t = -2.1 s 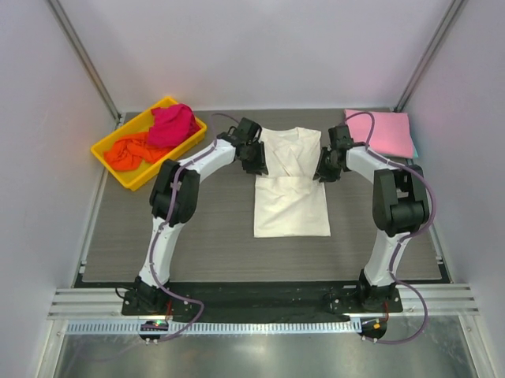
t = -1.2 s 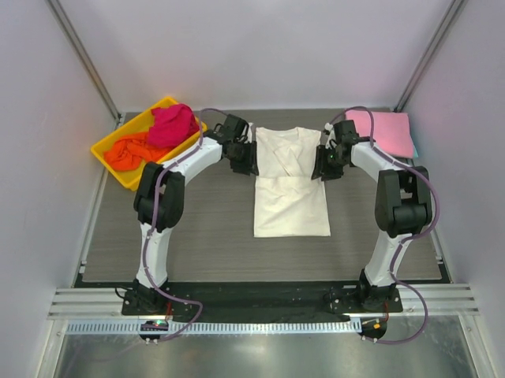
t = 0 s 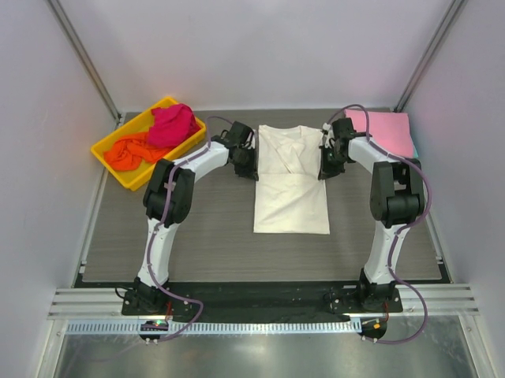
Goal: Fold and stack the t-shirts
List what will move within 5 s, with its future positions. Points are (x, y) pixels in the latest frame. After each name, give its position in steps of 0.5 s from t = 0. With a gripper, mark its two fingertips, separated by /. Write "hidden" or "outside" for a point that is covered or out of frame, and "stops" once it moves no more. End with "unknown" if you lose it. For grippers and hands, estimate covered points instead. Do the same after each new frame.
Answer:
robot's left gripper: (258, 179)/(258, 179) (256, 177)/(260, 177) (256, 175)/(261, 174) (256, 205)/(262, 204) (249, 219)/(257, 218) (252, 227)/(258, 226) stops
robot's right gripper: (321, 178)/(321, 178) (322, 176)/(329, 177) (321, 173)/(326, 174) (324, 211)/(332, 214) (326, 229)/(335, 234) (330, 234)/(331, 235) (327, 231)/(334, 235) (329, 231)/(329, 232) stops

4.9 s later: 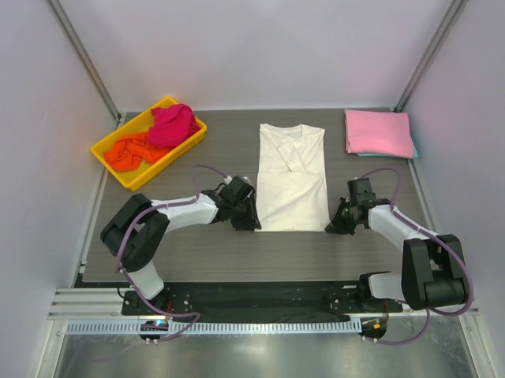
cream t-shirt: (292, 179) (292, 182) (294, 187) (296, 192) (295, 181) (293, 169) (290, 164) (290, 163) (290, 163) (290, 160) (291, 159)
robot's left gripper: (253, 228)/(260, 227) (257, 231)/(257, 231) (263, 225)/(263, 225) (263, 229)/(263, 229) (265, 174)/(265, 174) (259, 140)/(259, 140) (251, 141)/(260, 136) (257, 138)/(262, 137) (263, 141)/(268, 139) (263, 135)/(268, 132) (253, 135)/(260, 131)
robot's right gripper: (327, 230)/(327, 230) (331, 230)/(331, 230) (339, 225)/(339, 225) (342, 228)/(342, 228) (333, 175)/(333, 175) (320, 134)/(320, 134) (316, 129)/(322, 131) (316, 140)/(327, 143) (314, 148)/(321, 150) (321, 146)/(321, 146) (320, 144)/(326, 146)

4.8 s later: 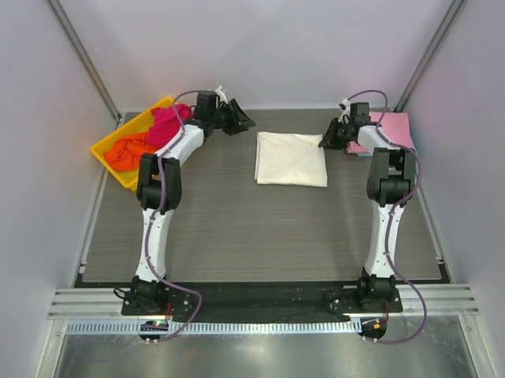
cream t-shirt: (291, 159) (291, 159) (291, 159) (291, 159) (291, 159) (290, 158) (290, 156) (290, 156) (289, 156) (304, 153) (326, 148)
robot's left gripper: (250, 129)/(256, 125) (257, 168)/(266, 165) (253, 177)/(262, 174) (254, 178)/(257, 177) (265, 132)/(267, 131) (261, 130)/(262, 130) (257, 136)/(259, 134) (251, 144)/(254, 143) (248, 180)/(252, 180) (245, 179)/(249, 179) (244, 182)/(250, 182)
robot's right gripper: (320, 146)/(323, 146) (320, 142)/(329, 146) (317, 146)/(328, 150) (320, 147)/(321, 147) (320, 147)/(321, 147) (321, 146)/(322, 147) (320, 143)/(329, 145) (317, 142)/(325, 144) (319, 144)/(320, 145) (329, 138)/(330, 138) (350, 122)/(351, 122)

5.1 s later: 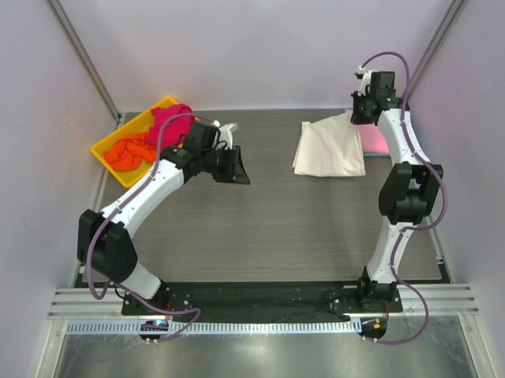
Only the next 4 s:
cream t-shirt: (331, 147) (353, 145) (367, 133) (370, 133) (375, 129) (378, 129) (379, 133) stops
robot's left gripper: (244, 182)/(249, 182) (243, 187)/(250, 187) (242, 191)/(249, 191) (240, 191)/(248, 191) (239, 191)/(247, 190) (239, 190)/(248, 190) (240, 185)/(249, 185) (238, 157)/(249, 157) (216, 171)/(237, 172)
robot's right gripper: (353, 120)/(355, 120) (375, 117)/(376, 117) (386, 96)/(387, 96) (399, 105)/(400, 105) (402, 99)/(403, 98) (412, 95)/(415, 96) (398, 103)/(422, 107) (350, 109)/(375, 121) (338, 156)/(363, 167)

